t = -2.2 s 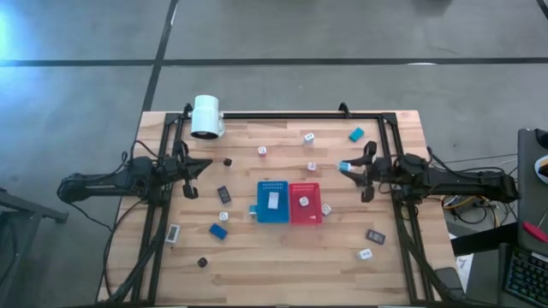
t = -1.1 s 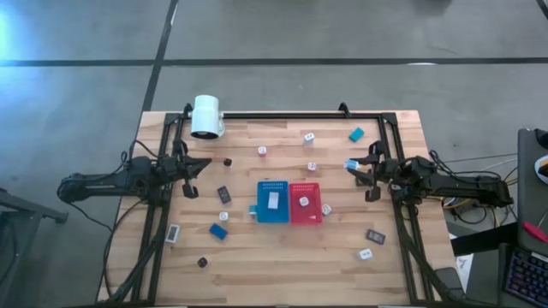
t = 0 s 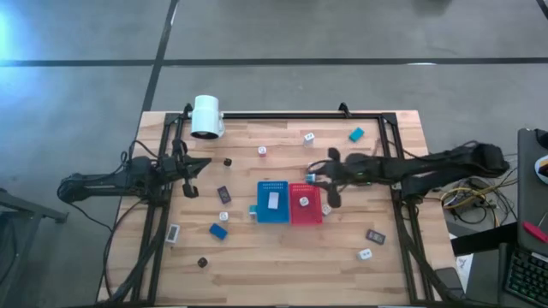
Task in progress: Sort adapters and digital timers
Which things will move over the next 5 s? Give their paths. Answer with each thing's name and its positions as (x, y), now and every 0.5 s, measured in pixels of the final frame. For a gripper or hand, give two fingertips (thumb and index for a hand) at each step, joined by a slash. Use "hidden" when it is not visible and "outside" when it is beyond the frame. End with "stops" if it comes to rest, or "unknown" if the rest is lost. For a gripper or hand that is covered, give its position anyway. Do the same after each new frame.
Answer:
blue and white plug adapter: (310, 178) (299, 188) hidden hidden hidden hidden (297, 196) stops
robot's right gripper: (308, 183)/(308, 176) (299, 193)/(299, 187) (298, 199)/(298, 192) (297, 201)/(297, 195) (297, 201)/(296, 191) (300, 188)/(300, 178) (339, 173)/(339, 168) (352, 176)/(352, 176) stops

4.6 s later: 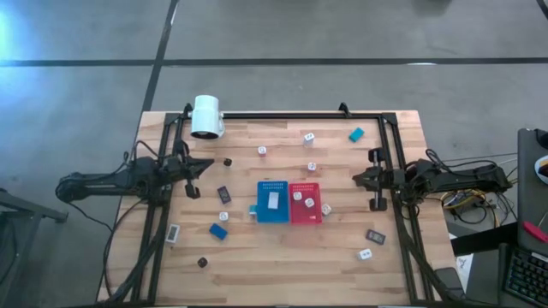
dark purple digital timer: (224, 195) (224, 195) (224, 195) (224, 195) hidden hidden hidden hidden (233, 172) (224, 170) (218, 172)
robot's left gripper: (214, 160)/(214, 161) (220, 157)/(220, 158) (226, 164)/(226, 165) (224, 180)/(228, 190) (222, 184)/(228, 199) (223, 186)/(228, 201) (225, 188)/(228, 201) (231, 193)/(231, 196) (246, 175)/(246, 178) (231, 167)/(231, 170) (227, 172)/(227, 176)

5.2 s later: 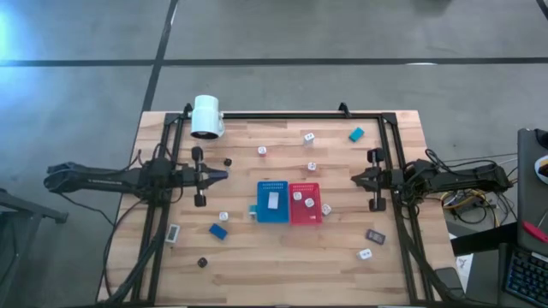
dark purple digital timer: (218, 174) (223, 170) (243, 176) (263, 189) (271, 196) hidden hidden (281, 197) stops
robot's left gripper: (226, 173)/(226, 176) (225, 166)/(226, 169) (253, 177)/(253, 180) (274, 194)/(273, 197) (275, 200)/(275, 203) (278, 197)/(277, 199) (279, 196)/(279, 199) (277, 192)/(276, 198) (270, 181)/(270, 186) (230, 162)/(230, 162) (225, 163)/(225, 163)

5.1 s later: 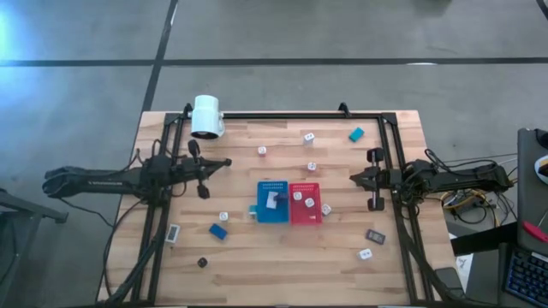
human hand: outside outside outside outside outside outside outside (347, 306)/(343, 299) (339, 305)/(336, 291) (335, 304)/(333, 286) (334, 305)/(334, 290)
robot's right gripper: (350, 177)/(350, 177) (350, 177)/(350, 177) (350, 177)/(350, 177) (349, 175)/(349, 175) (345, 162)/(345, 162) (343, 150)/(343, 150) (322, 128)/(322, 128) (309, 135)/(309, 133) (311, 144)/(307, 134) (308, 146)/(304, 135) (310, 144)/(308, 137)

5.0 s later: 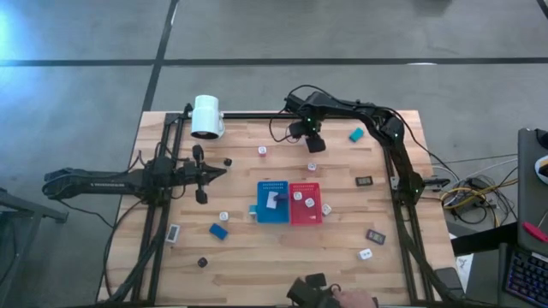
white rectangular plug adapter: hidden hidden (294, 127) (316, 148) (337, 169) (342, 166) (348, 164) (355, 162) (359, 159) (349, 160) (329, 166)
robot's left gripper: (226, 171)/(226, 171) (226, 171)/(227, 171) (227, 172)/(227, 172) (225, 165)/(225, 165) (225, 161)/(226, 161) stops
robot's right gripper: (310, 144)/(308, 137) (305, 143)/(304, 140) (295, 133)/(295, 129) (318, 158)/(317, 153) (335, 172)/(334, 166) (340, 168)/(340, 163) (345, 171)/(344, 166) (349, 162)/(350, 156) (356, 161)/(357, 156) (347, 162)/(347, 157) (327, 168)/(327, 163)

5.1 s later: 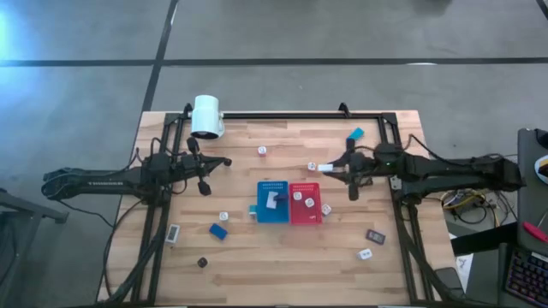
white rectangular plug adapter: (325, 168) (310, 187) (301, 201) hidden hidden hidden (301, 207) stops
robot's right gripper: (323, 173)/(323, 168) (311, 191)/(311, 186) (306, 204)/(304, 200) (303, 210)/(302, 206) (302, 213)/(300, 208) (306, 212)/(302, 204) (306, 196)/(305, 189) (336, 183)/(336, 178) (352, 184)/(352, 183) (351, 185)/(351, 185) (347, 181)/(347, 181)

